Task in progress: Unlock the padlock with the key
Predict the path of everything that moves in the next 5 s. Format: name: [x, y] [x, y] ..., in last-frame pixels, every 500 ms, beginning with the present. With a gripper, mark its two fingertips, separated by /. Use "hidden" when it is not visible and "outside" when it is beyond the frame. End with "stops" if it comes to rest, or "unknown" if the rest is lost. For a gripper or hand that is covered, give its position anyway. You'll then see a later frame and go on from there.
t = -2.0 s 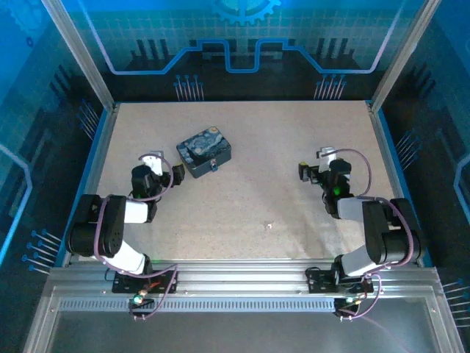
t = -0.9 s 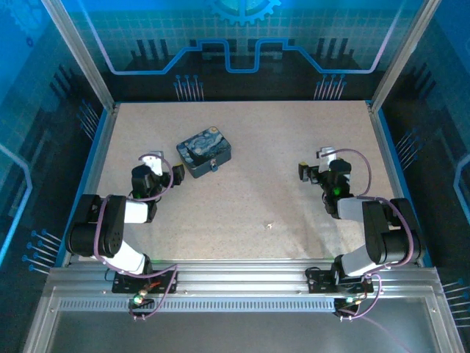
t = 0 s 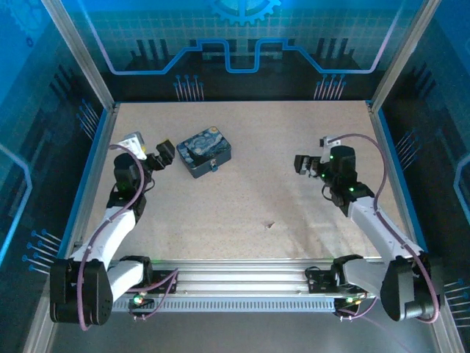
robot's left gripper: [144, 147]/[167, 141] [195, 171]/[215, 167] [199, 171]/[219, 167] [199, 171]/[219, 168] [200, 171]/[220, 167] [200, 170]/[220, 166] [200, 169]/[220, 165] [201, 169]/[221, 166] [202, 168]/[221, 164] [204, 168]/[223, 163] [207, 169]/[225, 162]
robot's right gripper: [300, 157]/[325, 157] [269, 209]/[289, 209] [262, 221]/[279, 218] [265, 225]/[280, 222] [267, 226]/[280, 223] [271, 228]/[282, 226] [276, 227]/[283, 226] [279, 226]/[283, 226] [282, 226]/[282, 226] [282, 216]/[283, 216] [281, 214]/[289, 213]

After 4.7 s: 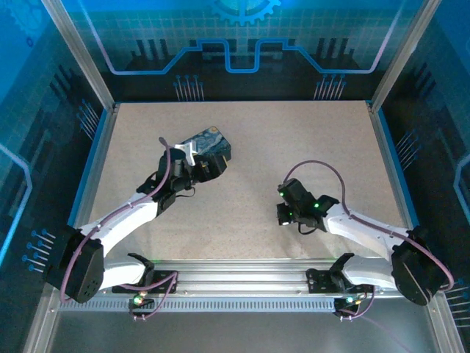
robot's right gripper: [283, 211]/[284, 211] [279, 219]/[288, 217] [276, 219]/[286, 217] [278, 220]/[286, 219] [282, 221]/[286, 220] [284, 221]/[286, 221] [292, 195]/[298, 195] [300, 179]/[307, 179] [303, 180]/[310, 181] stops

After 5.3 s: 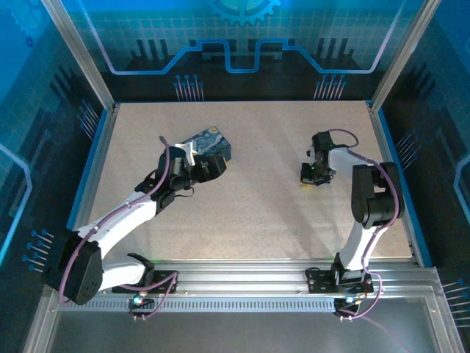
small silver key: [305, 185] [300, 186] [292, 184] [276, 181] [267, 176] [263, 170] [260, 167] [259, 165] [261, 164] stops
robot's left gripper: [206, 168]/[225, 163] [207, 168]/[225, 162] [217, 168]/[231, 159] [233, 172]/[243, 159] [242, 165]/[249, 153] [249, 165]/[254, 154] [255, 166]/[259, 156] [258, 166]/[261, 157] stops
robot's right gripper: [306, 182]/[306, 182] [302, 184]/[302, 184] [294, 184]/[294, 184] [279, 176]/[279, 176] [266, 170]/[266, 170] [264, 164]/[264, 164] [258, 160]/[258, 161] [254, 162]/[255, 162] [258, 159]/[258, 159] [260, 158]/[261, 158] [263, 158]/[263, 158]

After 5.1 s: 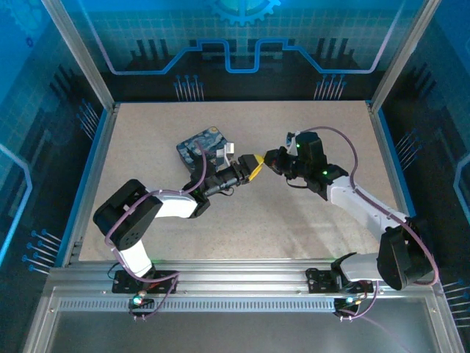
small silver key: [263, 163] [264, 162] [264, 162] [266, 162] [266, 161] [262, 159] [259, 159] [258, 159] [259, 158] [259, 155] [254, 155]
robot's left gripper: [260, 165]/[263, 160] [262, 164]/[264, 160] [263, 163]/[264, 161] [263, 163]/[264, 161] [255, 164]/[258, 156] [253, 161]/[255, 154] [254, 159]/[256, 153] [256, 161]/[257, 155] [257, 161]/[258, 156] [248, 156]/[248, 149] [246, 165]/[243, 150]
robot's right gripper: [263, 158]/[263, 158] [265, 158]/[265, 159] [267, 158]/[267, 158] [268, 158]/[268, 158] [269, 156]/[269, 156] [262, 155]/[263, 155] [258, 156]/[258, 156] [257, 156]/[258, 157] [259, 155]/[260, 156] [261, 151]/[261, 151] [256, 148]/[256, 148]

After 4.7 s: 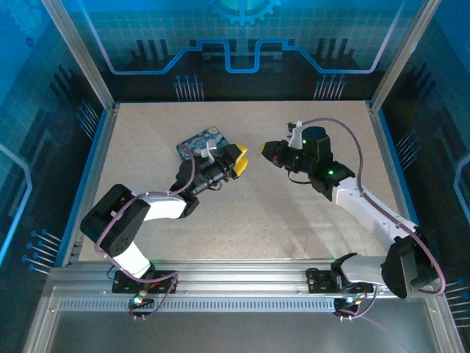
small silver key: [259, 154] [250, 157] [248, 159] [245, 161] [243, 163] [243, 163] [243, 163] [244, 163] [245, 163] [236, 163] hidden
robot's left gripper: [246, 159]/[246, 149] [245, 166]/[240, 151] [245, 165]/[238, 151] [243, 162]/[240, 155] [244, 163]/[240, 154] [245, 164]/[241, 156] [244, 162]/[243, 158] [244, 160]/[244, 159] [245, 157]/[245, 157] [236, 150]/[236, 149] [229, 165]/[230, 165]
robot's right gripper: [261, 149]/[261, 149] [252, 151]/[252, 151] [244, 156]/[245, 156] [244, 157]/[244, 157] [244, 157]/[244, 157] [243, 157]/[243, 158] [243, 158]/[244, 158] [244, 158]/[244, 158] [252, 159]/[259, 161] [258, 166]/[266, 164] [250, 176]/[257, 173]

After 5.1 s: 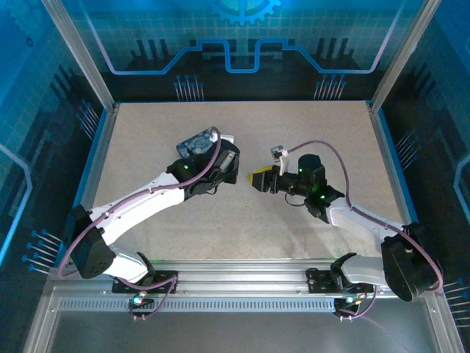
robot's left gripper: [228, 164]/[229, 164] [234, 162]/[234, 162] [235, 162]/[235, 162] [234, 161]/[235, 161] [232, 160]/[233, 160] [232, 160]/[233, 160] [232, 160]/[233, 160] [216, 155]/[232, 154] [218, 162]/[231, 152] [227, 169]/[234, 159] [232, 166]/[234, 163]
robot's right gripper: [248, 176]/[255, 172] [235, 180]/[240, 175] [233, 177]/[238, 172] [231, 177]/[234, 172] [237, 180]/[240, 174] [233, 175]/[236, 170] [231, 173]/[232, 173] [239, 175]/[239, 174] [244, 171]/[244, 171] [240, 168]/[240, 167] [237, 166]/[237, 165]

